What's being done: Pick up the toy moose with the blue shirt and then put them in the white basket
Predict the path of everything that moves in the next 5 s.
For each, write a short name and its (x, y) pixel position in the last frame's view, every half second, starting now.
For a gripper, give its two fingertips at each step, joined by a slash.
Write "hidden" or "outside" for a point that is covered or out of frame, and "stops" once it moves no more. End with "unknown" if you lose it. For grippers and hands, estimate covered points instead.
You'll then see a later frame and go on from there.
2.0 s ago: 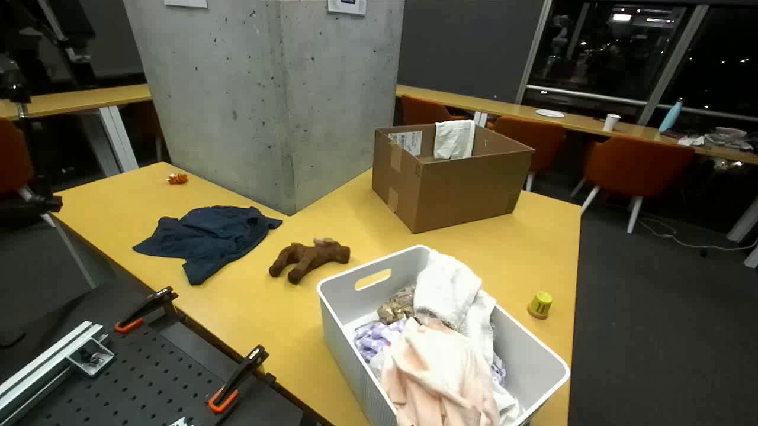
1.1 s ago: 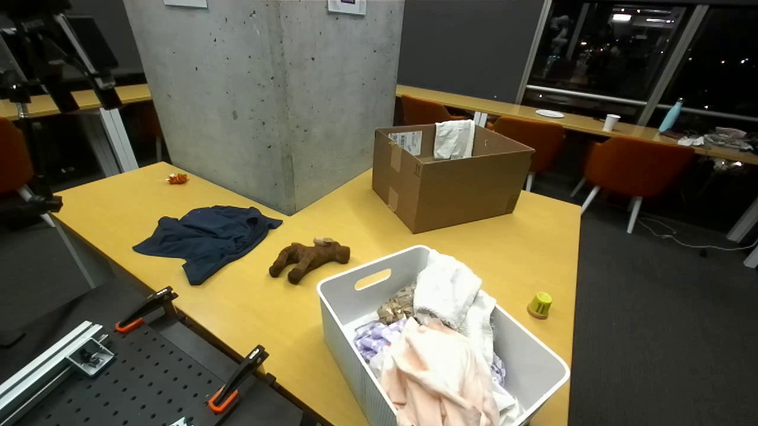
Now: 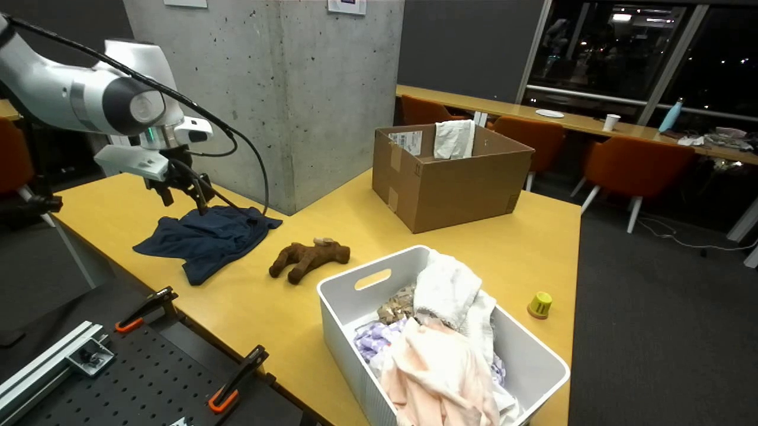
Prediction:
dark blue shirt: (211, 238) (211, 238) (211, 238) (211, 238) (211, 239) (212, 237) (225, 234) (243, 231) (256, 227) (251, 221) (256, 230)
gripper: (204, 212)/(172, 204) (209, 240)/(180, 231) (219, 248)/(192, 240) (219, 255)/(195, 248) (210, 259)/(202, 256) (210, 246)/(209, 245) (229, 210)/(229, 210) (260, 195)/(259, 195) (236, 157)/(236, 157) (239, 137)/(238, 137) (278, 169)/(277, 169)

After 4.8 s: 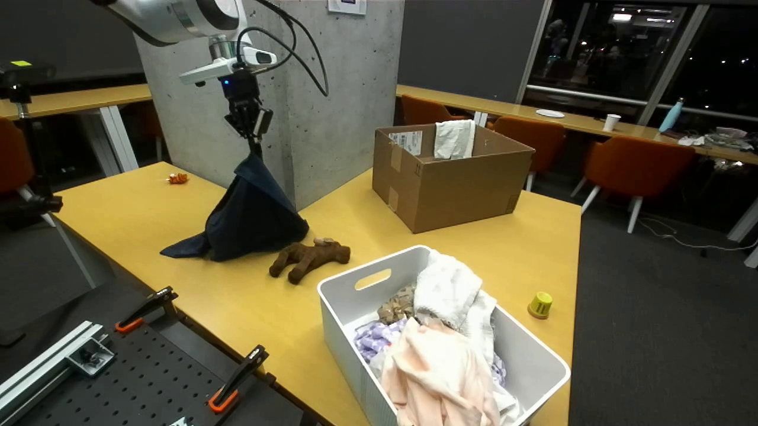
dark blue shirt: (249, 218) (267, 247) (275, 260) (276, 262) (276, 262) (276, 262) (276, 263) (276, 264) (275, 249) (274, 233) (286, 222)
brown toy moose: (309, 257) (310, 258) (310, 258) (310, 258) (310, 258) (310, 258) (310, 259) (309, 257) (302, 235) (296, 213) (310, 197)
gripper: (259, 153)/(258, 153) (309, 198)/(308, 198) (318, 214)/(305, 212) (298, 219)/(276, 214) (296, 247)/(280, 236) (307, 251)/(292, 239) (300, 260)/(286, 248) (302, 265)/(292, 255) (289, 246)/(286, 244) (282, 215)/(280, 214) (296, 191)/(293, 190)

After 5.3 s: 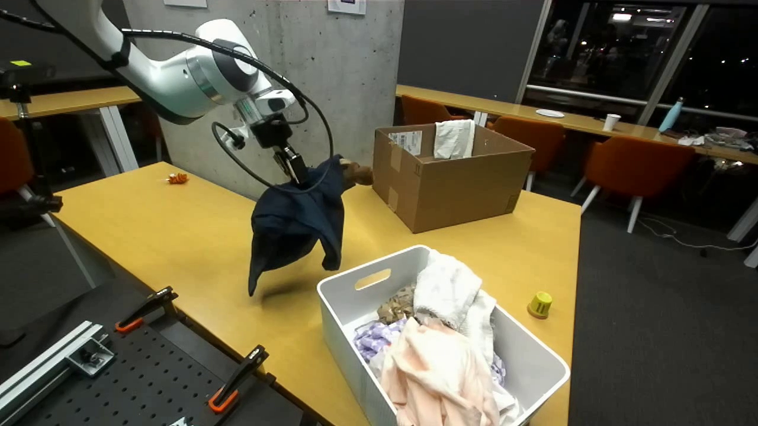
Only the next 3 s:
dark blue shirt: (296, 218) (305, 227) (335, 262) (362, 298) (363, 311) stops
brown toy moose: (323, 189) (339, 198) (378, 236) (410, 285) (408, 307) stops
gripper: (308, 190)/(305, 189) (319, 194)/(317, 194) (353, 232)/(352, 231) (384, 278)/(383, 273) (379, 309)/(377, 304) (387, 306)/(380, 287) (357, 262)/(342, 237)

